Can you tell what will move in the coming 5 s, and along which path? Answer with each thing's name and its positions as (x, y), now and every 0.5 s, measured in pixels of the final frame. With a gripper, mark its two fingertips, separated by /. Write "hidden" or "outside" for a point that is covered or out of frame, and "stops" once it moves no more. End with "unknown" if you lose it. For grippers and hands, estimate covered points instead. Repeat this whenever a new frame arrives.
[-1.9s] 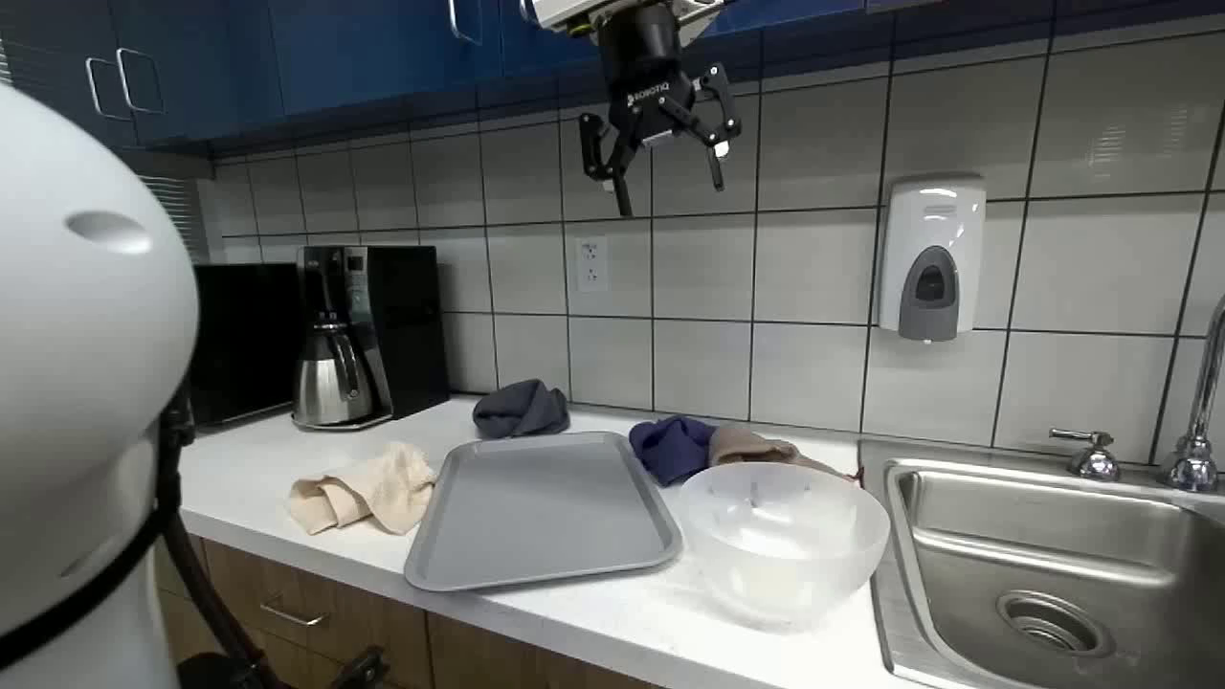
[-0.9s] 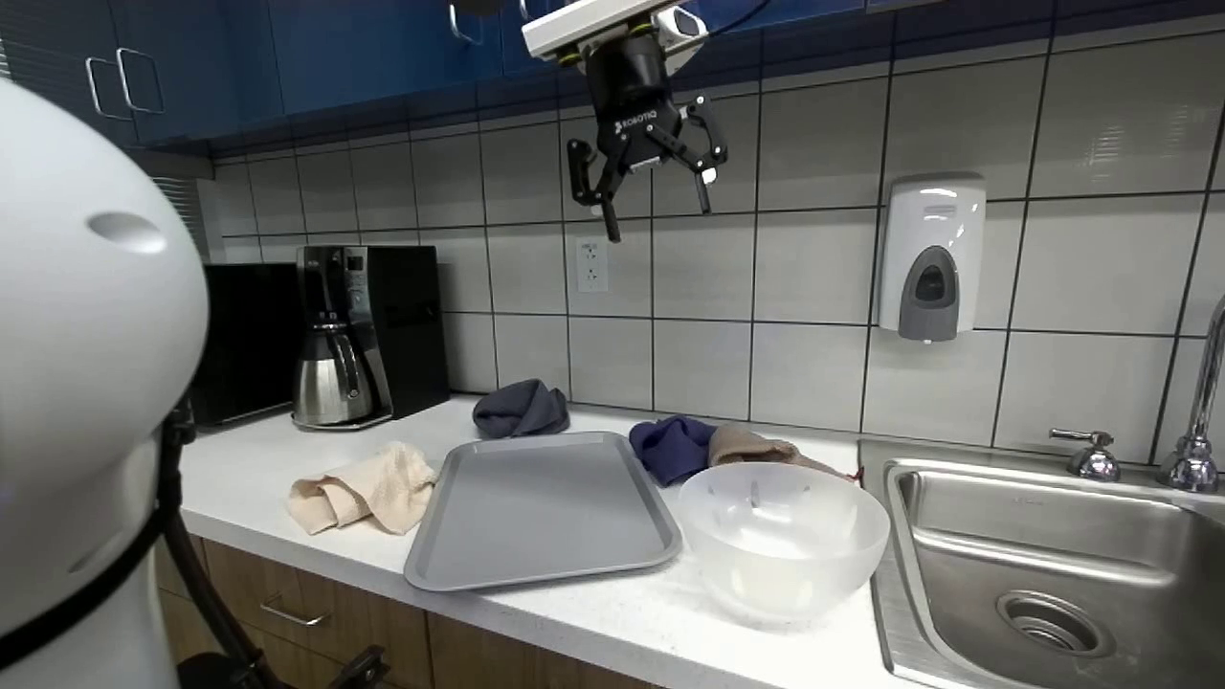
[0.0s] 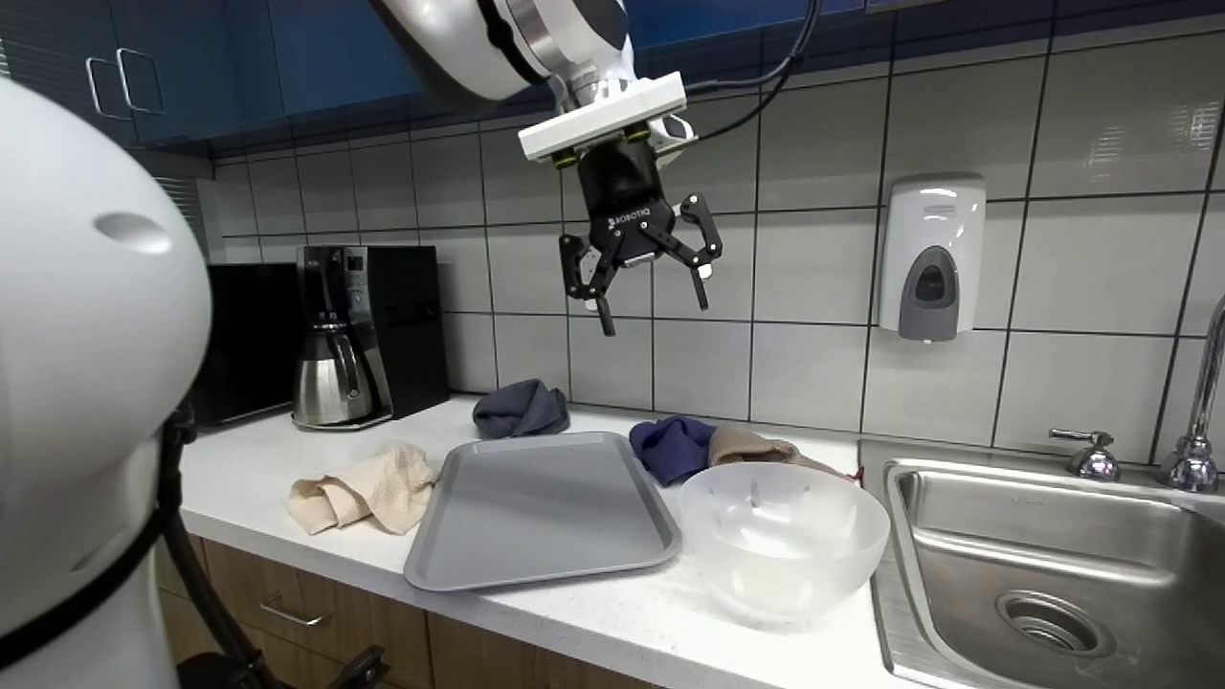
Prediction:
gripper: (704, 311)/(617, 335) (723, 357)/(637, 378) (756, 383)/(672, 401) (799, 395)/(717, 412) (814, 404)/(738, 418) (815, 406)/(740, 419) (814, 410)/(738, 423) (807, 446)/(732, 456) (799, 435)/(728, 446) (793, 434)/(726, 446) (791, 441)/(732, 458)

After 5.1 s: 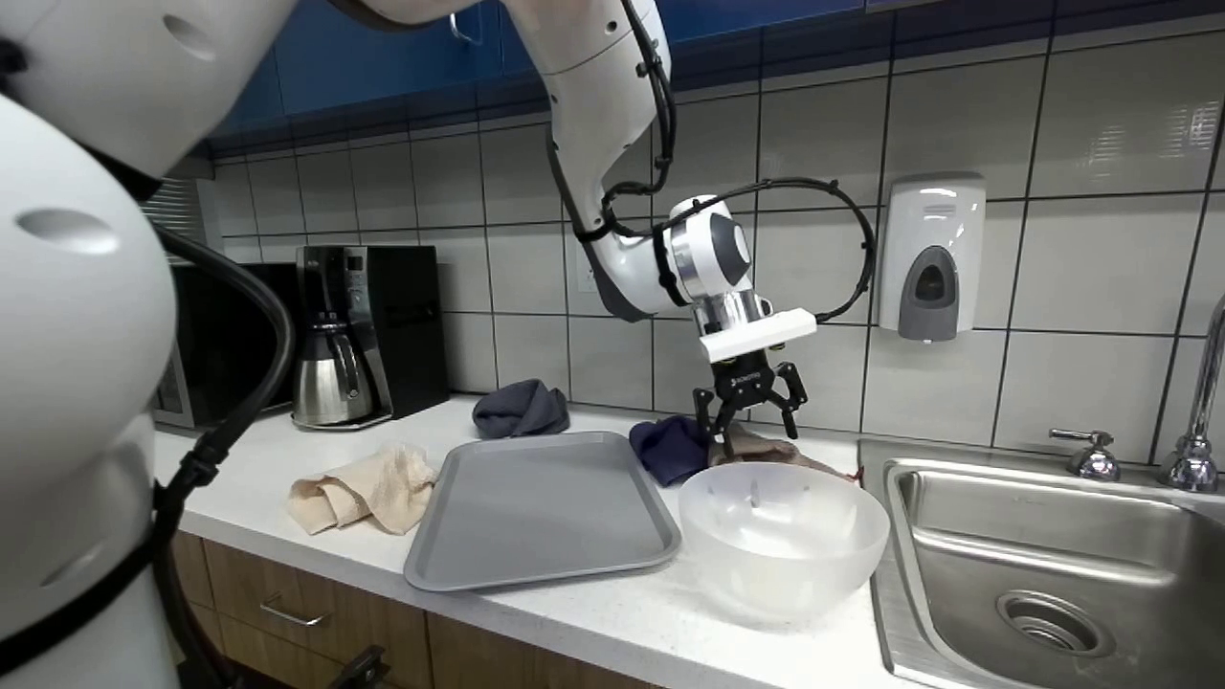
brown cloth: (766, 455) (766, 455) (768, 457) (771, 459) (775, 459) (779, 459) (785, 457) (788, 448) (778, 431) (761, 408) (746, 388)
gripper: (791, 439)/(734, 458) (784, 440)/(733, 462) (787, 453)/(737, 475) (791, 467)/(741, 489) (788, 471)/(752, 487) (779, 481)/(770, 485) (789, 479)/(781, 483) (797, 453)/(788, 457) (790, 431)/(781, 435) (781, 398)/(772, 403) (771, 371)/(762, 376)

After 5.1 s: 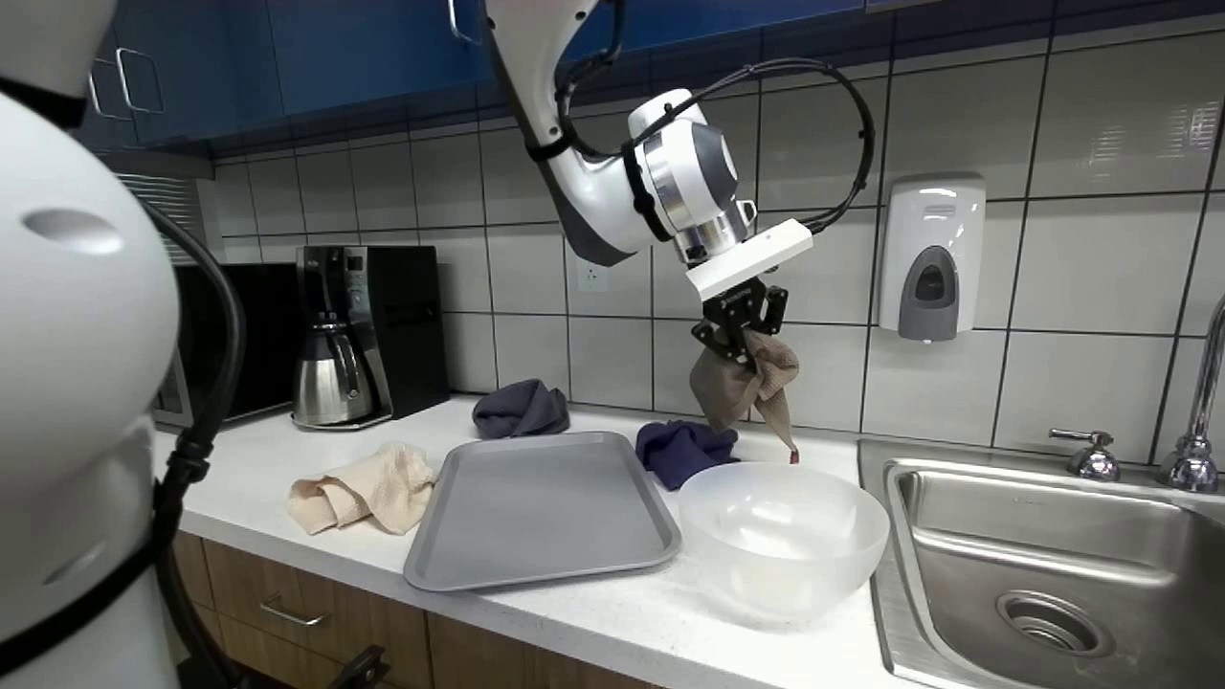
brown cloth: (743, 383) (714, 376) (678, 377) (642, 380) (623, 386) (610, 398) (587, 417) (563, 439) (574, 459) (586, 481) (591, 513)
gripper: (766, 368)/(757, 373) (737, 363)/(728, 368) (700, 355)/(692, 361) (659, 360)/(650, 365) (640, 366)/(630, 371) (628, 373)/(618, 379) (599, 391)/(588, 396) (579, 419)/(568, 424) (583, 441)/(572, 445) (596, 457)/(582, 462) (629, 456)/(578, 472)

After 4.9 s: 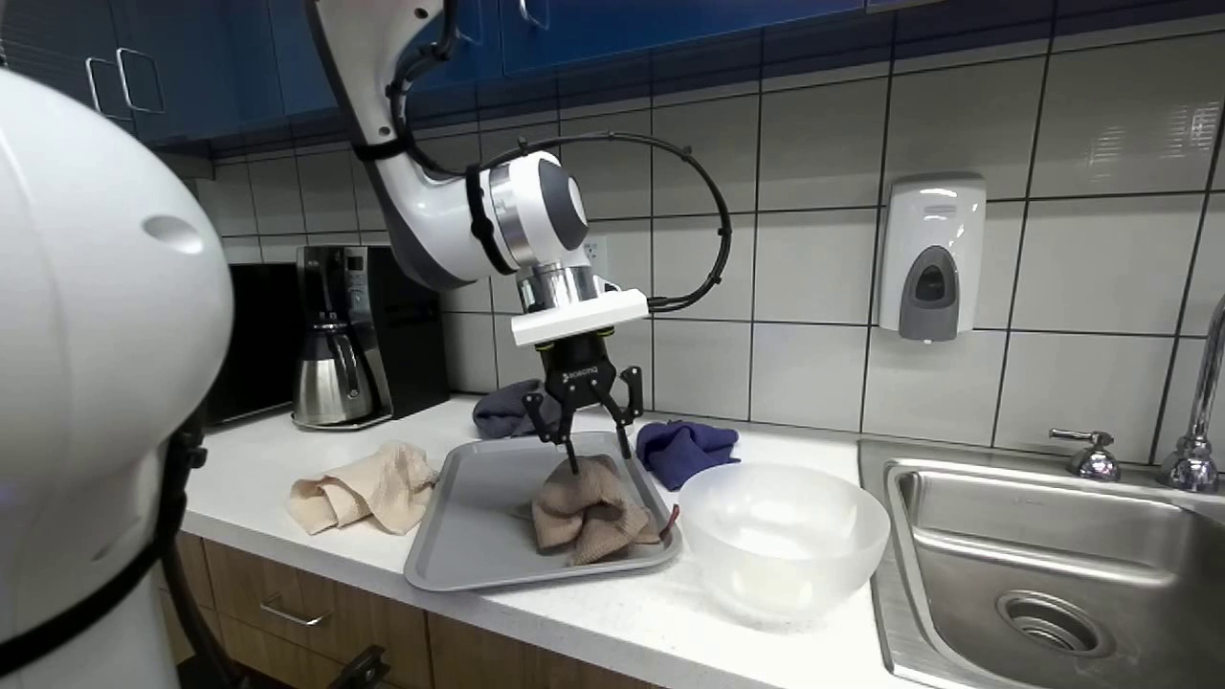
gripper: (625, 457)/(579, 472) (645, 443)/(579, 464) (661, 424)/(599, 442) (676, 423)/(616, 433) (699, 419)/(642, 420) (710, 424)/(655, 423) (713, 437)/(659, 435) (713, 453)/(661, 450) (710, 459)/(661, 456) (694, 460)/(675, 459) (689, 456)/(686, 455)

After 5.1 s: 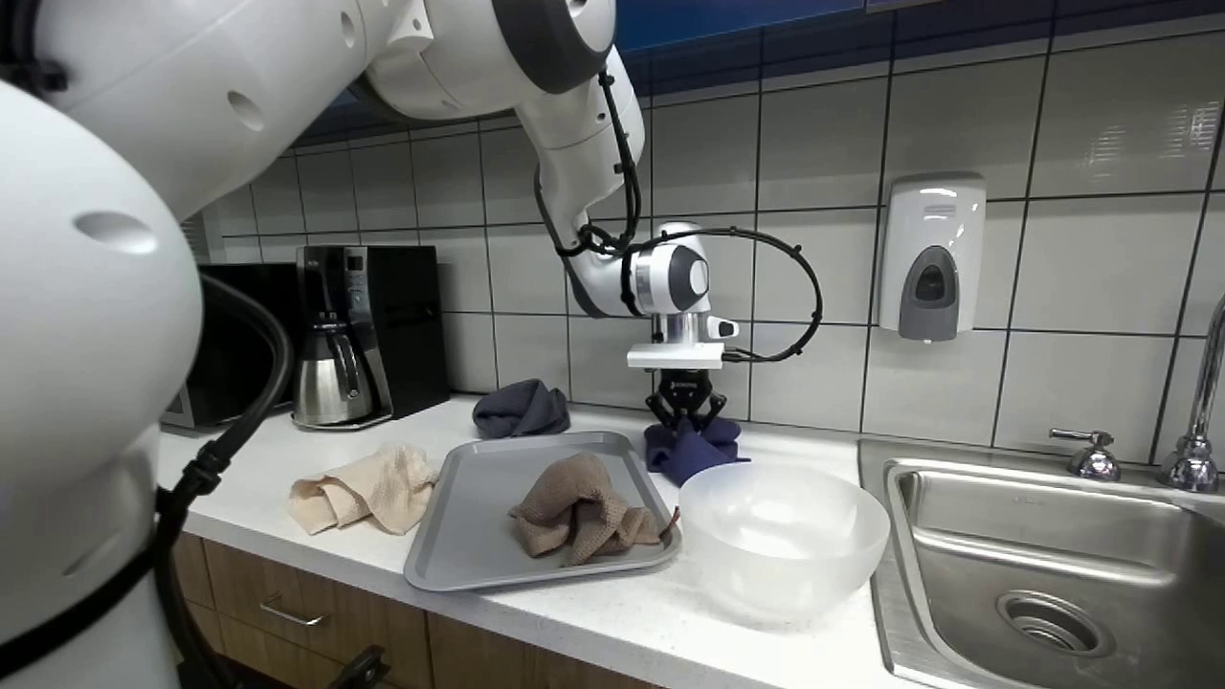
navy blue cloth: (691, 450) (698, 440) (701, 427) (691, 413) (661, 403) (627, 403) (593, 406) (573, 411) (570, 422) (574, 434) (578, 444)
gripper: (690, 454)/(687, 454) (700, 432)/(697, 433) (699, 413)/(695, 413) (686, 391)/(683, 392) (655, 373)/(652, 374) (620, 370)/(616, 371) (582, 377)/(579, 378) (564, 383)/(561, 384) (561, 398)/(558, 399) (569, 425)/(565, 426) (582, 436)/(570, 439)

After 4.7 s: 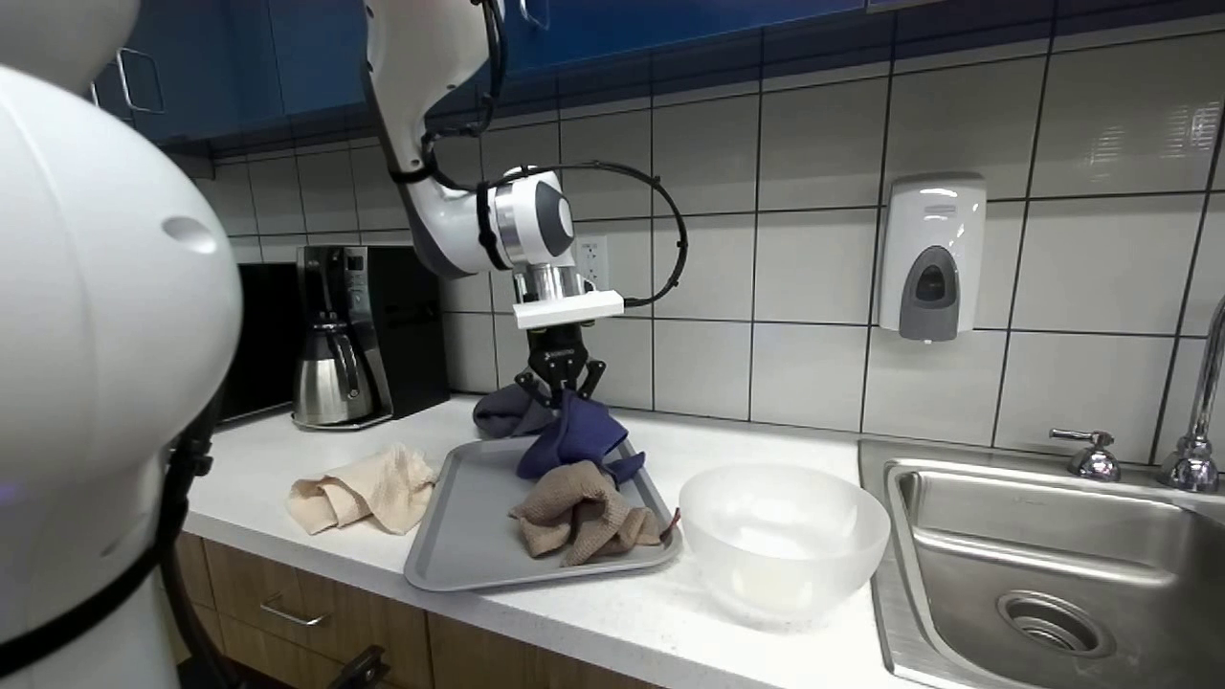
gripper: (572, 431)/(569, 432) (591, 434)/(567, 440) (611, 420)/(556, 433) (613, 416)/(554, 428) (613, 415)/(555, 428) (611, 418)/(553, 430) (603, 408)/(547, 421) (589, 403)/(536, 415) (572, 402)/(523, 415) stops

